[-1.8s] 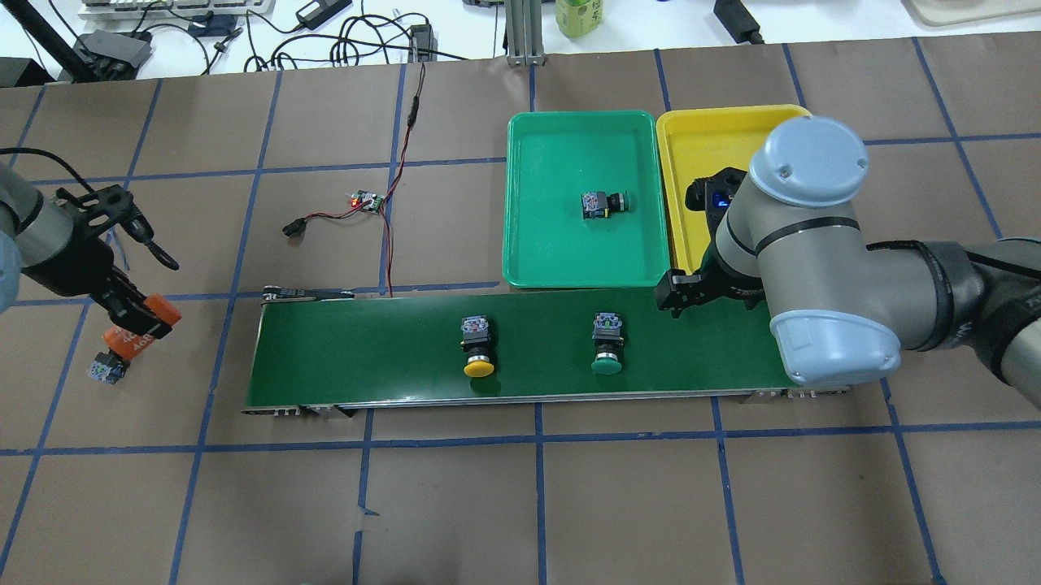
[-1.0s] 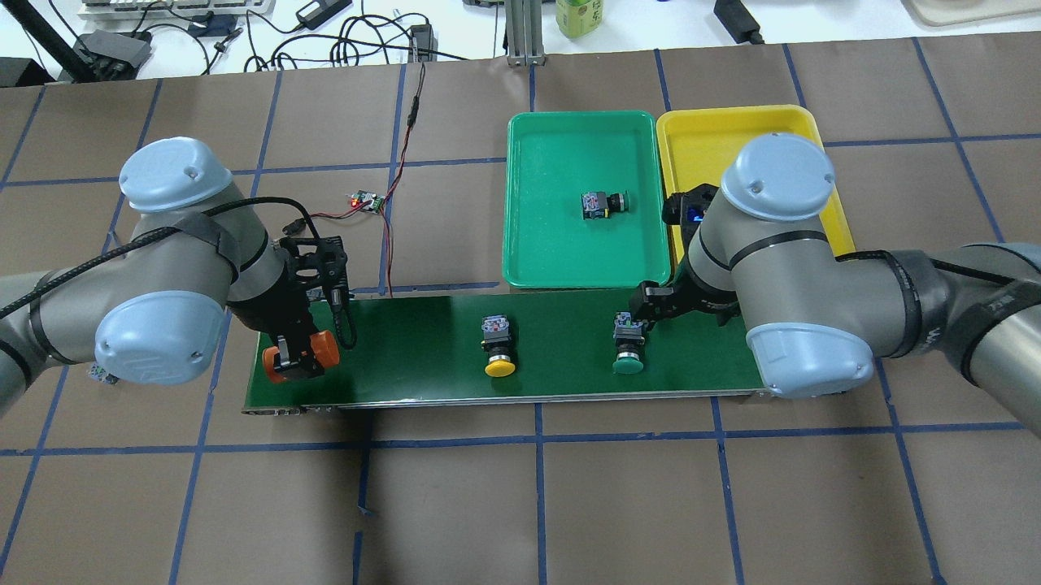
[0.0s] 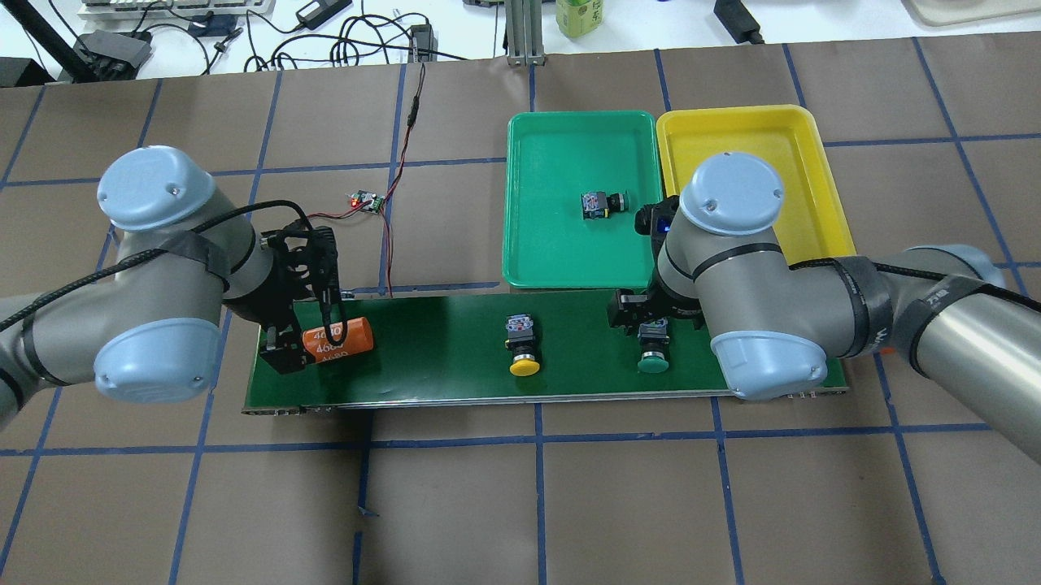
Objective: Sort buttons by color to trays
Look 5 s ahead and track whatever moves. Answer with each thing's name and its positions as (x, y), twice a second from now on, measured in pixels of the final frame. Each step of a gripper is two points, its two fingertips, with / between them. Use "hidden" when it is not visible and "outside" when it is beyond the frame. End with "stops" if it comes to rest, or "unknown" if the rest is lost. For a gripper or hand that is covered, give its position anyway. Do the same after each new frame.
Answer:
orange cylinder marked 4680: (338, 340) (347, 337) (359, 345) (371, 346) (381, 343) (390, 343) (398, 342) (414, 341) (426, 341) (437, 341) (447, 341)
yellow push button: (522, 345) (532, 345) (544, 345) (554, 344) (565, 343) (574, 343) (584, 342) (600, 341) (611, 341) (623, 341) (634, 341)
yellow push button: hidden (114, 359) (114, 359) (115, 358) (117, 357) (118, 353) (146, 339) (228, 320) (296, 338) (335, 351) (348, 359)
green push button: (654, 343) (668, 341) (663, 277) (649, 237) (634, 211) (631, 237) stops
robot's left gripper: (306, 303)/(310, 362) (188, 299)/(204, 350) (116, 302)/(129, 348) (82, 332)/(107, 366) (97, 351)/(125, 374) (104, 355)/(119, 367) (140, 330)/(153, 345) (228, 317)/(234, 340) (310, 333)/(310, 359) (324, 333)/(323, 368) (307, 278)/(311, 339)
robot's right gripper: (629, 326)/(693, 322) (648, 324)/(683, 319) (652, 267)/(679, 261) (627, 188)/(653, 183) (622, 184)/(654, 177) (618, 181)/(676, 168) (649, 229)/(711, 212) (671, 281)/(733, 265) (668, 287)/(730, 273) (624, 300)/(687, 290) (610, 320)/(673, 310)

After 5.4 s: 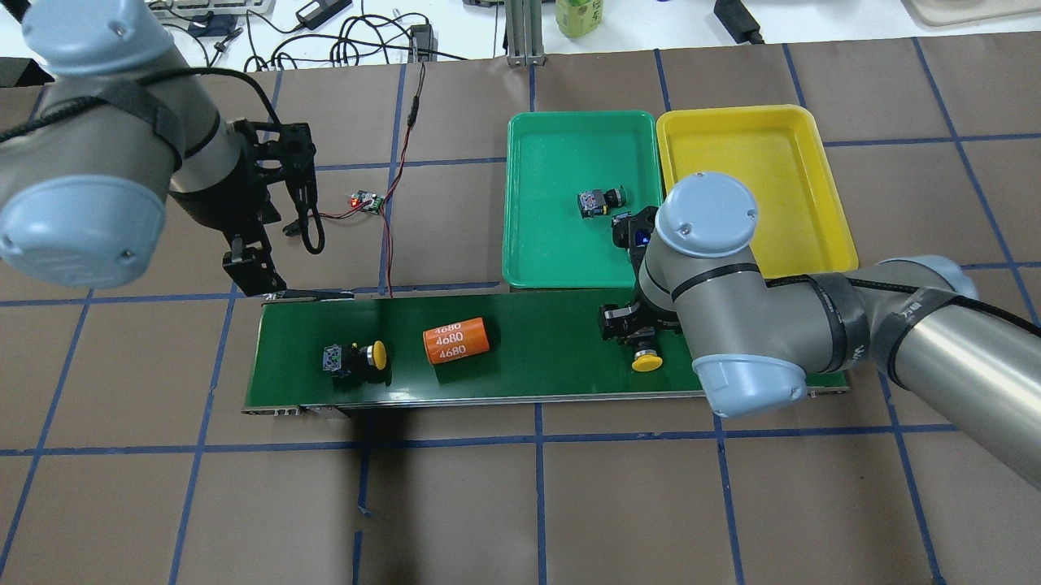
orange cylinder marked 4680: (455, 340) (465, 340) (476, 340) (487, 339) (499, 338) (512, 338) (522, 338) (531, 338) (544, 336) (557, 336) (567, 336)
yellow push button: (643, 341) (656, 309) (704, 228) (739, 189) stops
yellow push button: (355, 357) (364, 357) (374, 357) (385, 356) (397, 356) (409, 356) (420, 355) (429, 354) (441, 354) (453, 353) (463, 353)
robot's left gripper: (276, 228)/(281, 290) (259, 187)/(291, 244) (251, 220)/(320, 249) (231, 232)/(313, 239) (211, 225)/(295, 228) (203, 215)/(289, 216) (195, 202)/(282, 198) (202, 200)/(288, 194) stops
robot's right gripper: (619, 335)/(675, 325) (638, 305)/(665, 301) (684, 211)/(710, 207) (736, 173)/(758, 167) (726, 172)/(777, 158) (722, 180)/(778, 166) (722, 244)/(783, 229) (715, 326)/(777, 311) (696, 334)/(756, 314) (679, 347)/(723, 307) (678, 360)/(696, 304)

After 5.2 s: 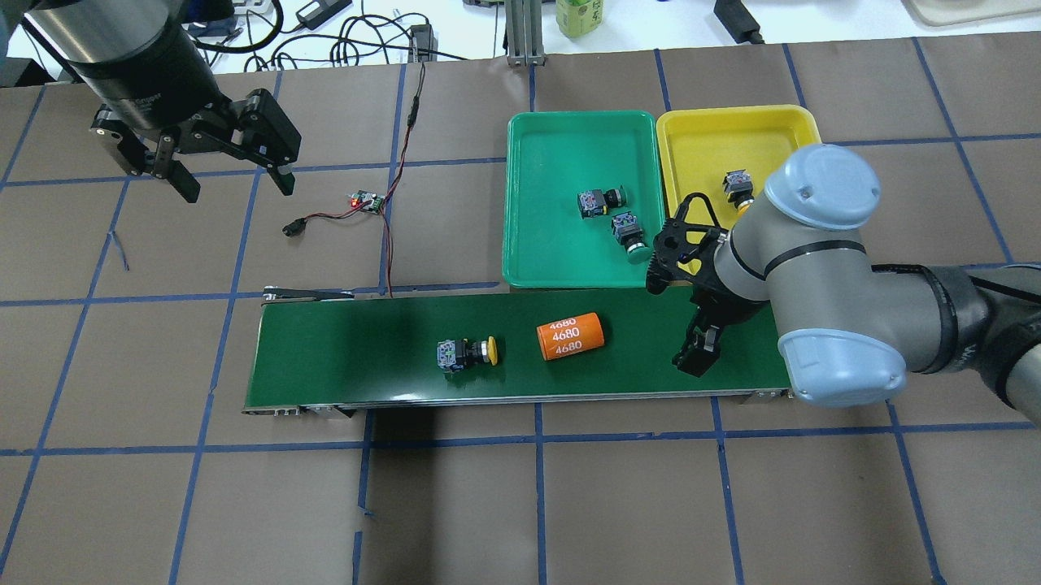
orange cylinder marked 4680: (571, 336) (585, 335) (597, 335) (610, 335) (622, 334) (633, 334) (644, 333) (656, 333) (668, 333) (679, 332) (690, 332)
yellow push button: (467, 353) (483, 353) (495, 351) (506, 351) (518, 351) (529, 350) (539, 349) (552, 349) (566, 349) (577, 349) (587, 348)
robot's left gripper: (202, 196)/(288, 188) (204, 196)/(290, 189) (202, 195)/(289, 187) (208, 201)/(294, 194) (209, 201)/(295, 193) (218, 205)/(302, 196) (225, 215)/(308, 207) (223, 204)/(306, 195) (193, 185)/(280, 178) (202, 204)/(290, 193) (207, 229)/(291, 218)
robot's right gripper: (687, 361)/(695, 302) (718, 363)/(716, 302) (706, 368)/(702, 307) stops

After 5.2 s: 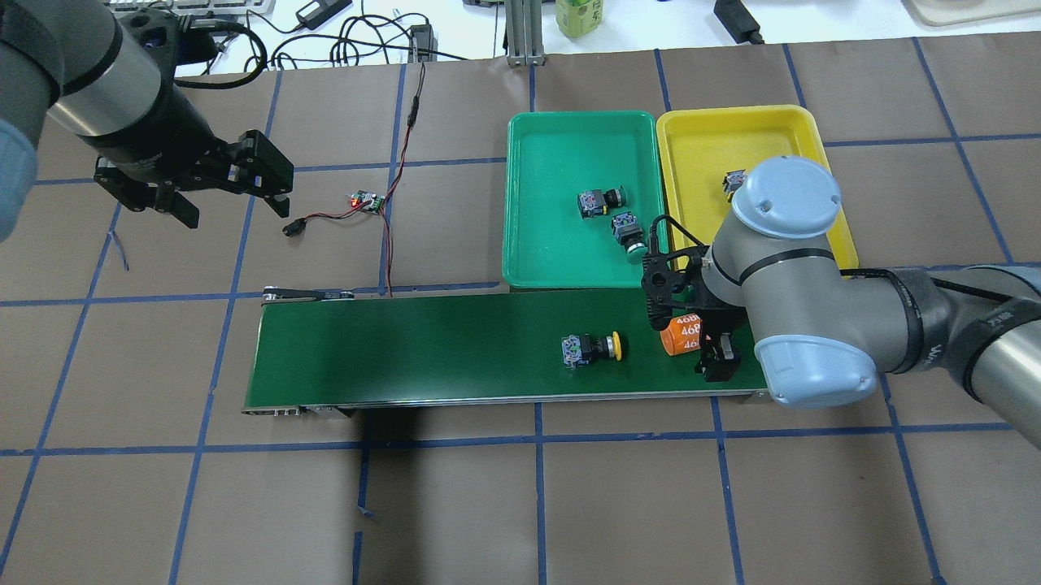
orange cylinder marked 4680: (695, 332) (703, 332) (713, 332) (726, 332) (737, 332) (749, 330) (759, 330) (768, 330) (776, 330) hidden hidden
yellow push button: (592, 348) (600, 348) (610, 348) (625, 348) (635, 347) (647, 346) (657, 346) (666, 346) (676, 346) (687, 346) (689, 328)
robot's left gripper: (203, 221)/(285, 210) (213, 209)/(293, 197) (188, 148)/(272, 141) (221, 164)/(302, 161) (210, 151)/(292, 150) (208, 143)/(290, 142) (207, 156)/(289, 155) (206, 162)/(289, 162) (206, 162)/(289, 161) (214, 171)/(294, 170) (215, 175)/(297, 173)
robot's right gripper: (700, 367)/(692, 306) (700, 367)/(692, 306) (698, 368)/(691, 309) (698, 369)/(690, 310) (698, 369)/(690, 310) (697, 369)/(689, 310) (697, 369)/(689, 310) (697, 368)/(689, 309) (698, 368)/(689, 309) (697, 367)/(689, 311) (694, 344)/(691, 322)

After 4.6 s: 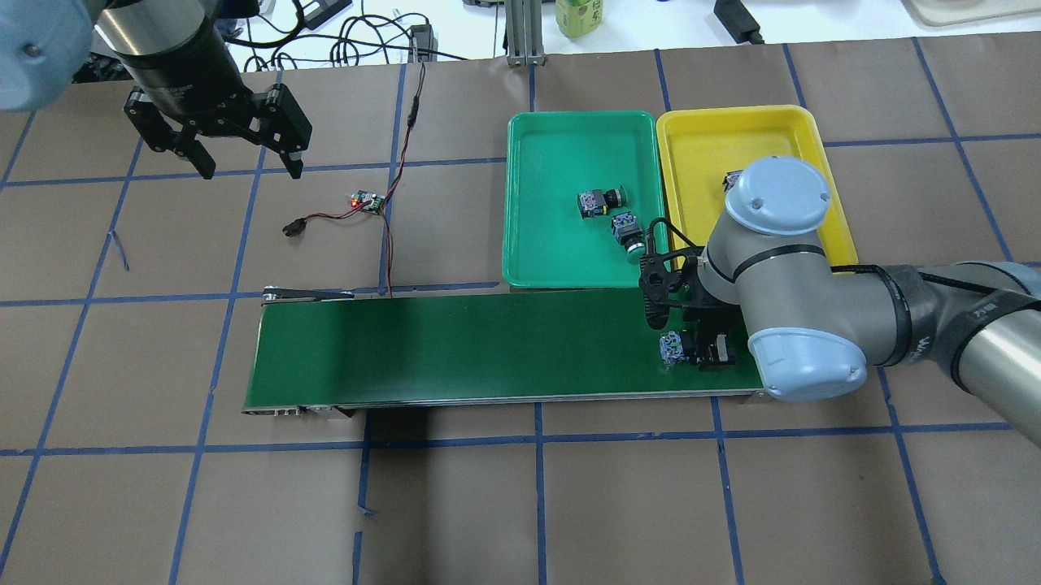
orange cylinder marked 4680: hidden hidden hidden (830, 324) (847, 316) (864, 297) stops
yellow push button: (690, 346) (688, 321) (691, 278) (719, 224) (752, 229) stops
robot's left gripper: (216, 174)/(296, 173) (216, 175)/(297, 173) (212, 167)/(294, 164) (208, 159)/(290, 156) (207, 153)/(289, 151) (208, 156)/(290, 154) (208, 157)/(290, 154) (210, 151)/(293, 147) (211, 160)/(295, 154) stops
robot's right gripper: (697, 362)/(690, 315) (695, 337)/(692, 316) (695, 272)/(693, 252) (720, 219)/(715, 199) (732, 220)/(722, 176) (756, 195)/(742, 143) (770, 232)/(767, 164) (735, 228)/(780, 173) (717, 180)/(801, 165) (719, 156)/(808, 154) (735, 160)/(827, 158)

